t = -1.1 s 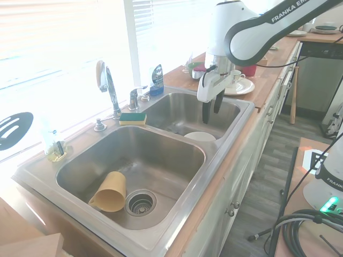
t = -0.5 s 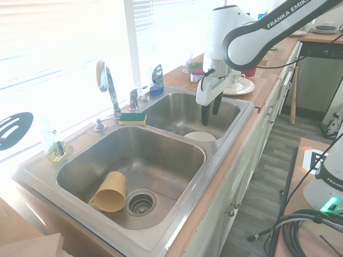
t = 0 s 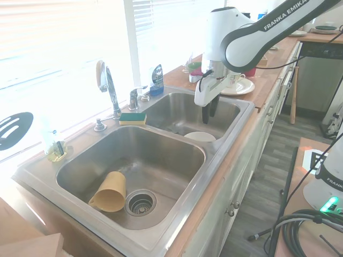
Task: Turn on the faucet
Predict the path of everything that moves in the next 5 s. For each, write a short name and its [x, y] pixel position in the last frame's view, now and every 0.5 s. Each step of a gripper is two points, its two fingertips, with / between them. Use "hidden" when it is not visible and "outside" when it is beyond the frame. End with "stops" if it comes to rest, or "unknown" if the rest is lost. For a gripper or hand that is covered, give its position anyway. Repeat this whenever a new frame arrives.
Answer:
chrome faucet handle: [137, 90] [137, 90] [137, 90] [136, 90] [136, 90] [136, 90] [135, 90] [133, 88] [131, 87] stops
robot gripper: [206, 124]/[212, 117] [191, 114]/[193, 111] [161, 104]/[163, 103] [151, 101]/[152, 100] [140, 97]/[141, 96] [153, 107]/[154, 105] [151, 105]/[153, 104] [139, 95]/[141, 95] [134, 88]/[136, 88] [140, 92]/[142, 91] [162, 105]/[163, 104]

